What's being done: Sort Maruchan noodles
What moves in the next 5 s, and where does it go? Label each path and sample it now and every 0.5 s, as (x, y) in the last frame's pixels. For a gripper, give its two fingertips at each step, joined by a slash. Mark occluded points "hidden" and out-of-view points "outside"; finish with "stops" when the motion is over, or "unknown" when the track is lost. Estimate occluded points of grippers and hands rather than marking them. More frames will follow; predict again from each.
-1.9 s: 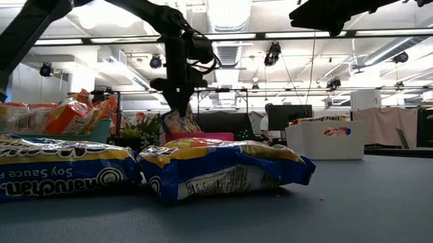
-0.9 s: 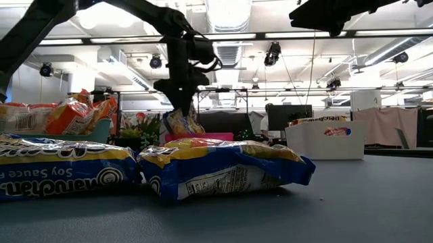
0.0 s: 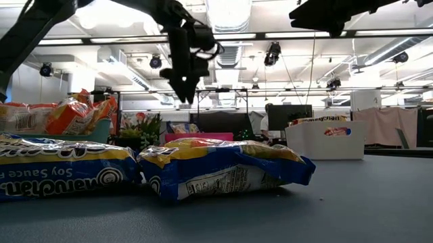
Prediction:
robot's left gripper: (183, 104)/(189, 104) (196, 73)/(200, 72) (183, 51)/(182, 49) (159, 53)/(155, 53) (135, 45)/(131, 43) (129, 47)/(124, 45) (129, 47)/(124, 45) (129, 47)/(124, 45) (128, 49)/(124, 48) (130, 55)/(125, 54) (130, 53)/(125, 52)
robot's right gripper: (288, 18)/(290, 25) (288, 23)/(290, 28) (249, 50)/(249, 50) (218, 98)/(218, 98) (204, 128)/(204, 128) (194, 105)/(194, 105) (202, 101)/(207, 104) (198, 117)/(199, 119) (195, 125)/(198, 127) (193, 128)/(196, 130) (190, 127)/(193, 129)

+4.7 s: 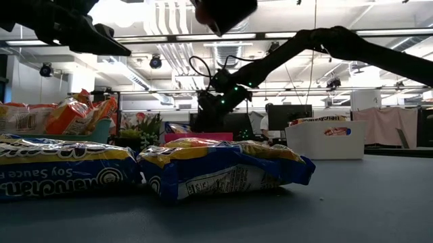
blue Maruchan noodle packet: (181, 136) (180, 136) (179, 136) (179, 136) (179, 136) (177, 135) (172, 135) (170, 136) stops
pink plastic bin: (199, 146) (199, 146) (199, 146) (199, 146) (199, 146) (198, 146) (195, 146) (192, 146) stops
robot's left gripper: (130, 54)/(125, 53) (130, 53)/(126, 52) (130, 53)/(126, 52) (130, 53)/(126, 52) (131, 53)/(126, 52) (131, 52)/(126, 51) (131, 52)/(126, 51) (131, 52)/(126, 51) (134, 45)/(129, 44) (142, 40)/(138, 37) (152, 55)/(150, 48)
robot's right gripper: (191, 128)/(194, 130) (191, 128)/(192, 128) (186, 124)/(186, 124) (180, 111)/(180, 111) (200, 125)/(200, 125) (200, 146)/(200, 146) (189, 141)/(189, 141) (184, 142)/(184, 142) (194, 114)/(194, 114) (196, 73)/(196, 73) (256, 76)/(256, 76)

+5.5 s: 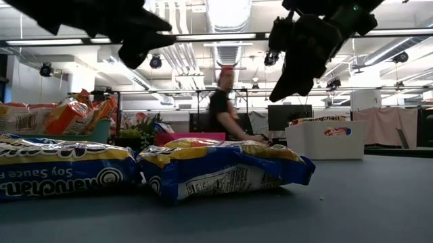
orange Maruchan chicken noodle packet: (200, 154) (200, 154) (200, 154) (200, 154) (201, 153) (201, 151) (200, 144) (198, 135) (197, 126) (197, 122) (199, 119)
robot's left gripper: (173, 41)/(171, 30) (164, 62)/(161, 52) (165, 109)/(160, 104) (170, 135)/(166, 137) (167, 143)/(162, 146) (165, 149)/(161, 153) (166, 133)/(163, 136) (178, 50)/(176, 45) (180, 58)/(179, 48) (194, 100)/(196, 96) (202, 97)/(202, 95)
robot's right gripper: (271, 99)/(271, 99) (273, 104)/(273, 104) (263, 110)/(264, 112) (238, 124)/(249, 141) (205, 138)/(223, 161) (193, 134)/(208, 158) (196, 135)/(203, 147) (202, 124)/(205, 131) (208, 118)/(209, 120) (208, 117)/(209, 118) (212, 109)/(214, 113)

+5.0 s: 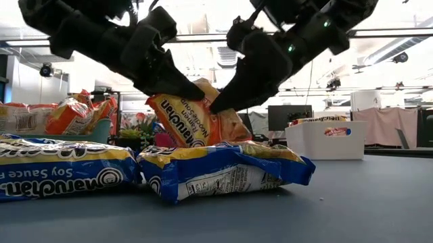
orange Maruchan chicken noodle packet: (199, 119) (167, 85) (32, 61) (26, 78) (20, 96) (15, 107) (2, 118) (2, 114) stops
robot's left gripper: (202, 97)/(202, 95) (183, 46)/(181, 43) (60, 40)/(58, 38) (39, 73)/(38, 74) (41, 88)/(40, 89) (43, 95)/(42, 96) (22, 108)/(19, 111) (61, 73)/(56, 74) (97, 54)/(99, 56) (96, 94)/(98, 97) (92, 100)/(93, 101)
robot's right gripper: (212, 109)/(214, 113) (244, 57)/(243, 71) (257, 59)/(255, 71) (256, 58)/(254, 71) (255, 57)/(254, 71) (256, 58)/(254, 72) (258, 62)/(256, 75) stops

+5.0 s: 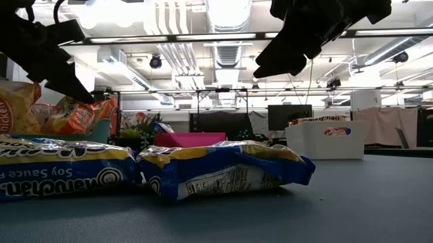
orange Maruchan noodle packet: (70, 117) (74, 105) (62, 112) stops
robot's left gripper: (92, 100)/(93, 101) (90, 78)/(91, 78) (73, 98)/(73, 98) (72, 97)/(73, 96) (81, 75)/(85, 74) (78, 81)/(78, 82) (69, 104)/(70, 104) (70, 74)/(70, 74) (25, 90)/(31, 90) (16, 109)/(24, 110) (23, 114)/(23, 114)

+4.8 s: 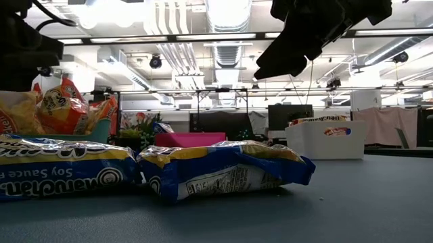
blue Maruchan noodle packet: (225, 171) (225, 171) (225, 171) (225, 171) (223, 170) (221, 169) (217, 167) (211, 163) (205, 160) (202, 156) (199, 152)
robot's left gripper: (21, 113)/(23, 113) (23, 102)/(23, 102) (35, 88)/(35, 88) (137, 17)/(137, 17) (149, 21)/(149, 21) (150, 20)/(150, 20) (152, 18)/(152, 18) (178, 68)/(178, 68) (188, 143)/(188, 143) (180, 157)/(180, 157) (168, 170)/(168, 170)
robot's right gripper: (258, 64)/(255, 76) (258, 64)/(255, 76) (258, 64)/(255, 76) (248, 55)/(244, 71) (208, 85)/(207, 85) (198, 137)/(198, 137) (202, 151)/(202, 151) (229, 128)/(229, 128) (269, 134)/(269, 134) (241, 137)/(253, 154) (217, 126)/(237, 158)

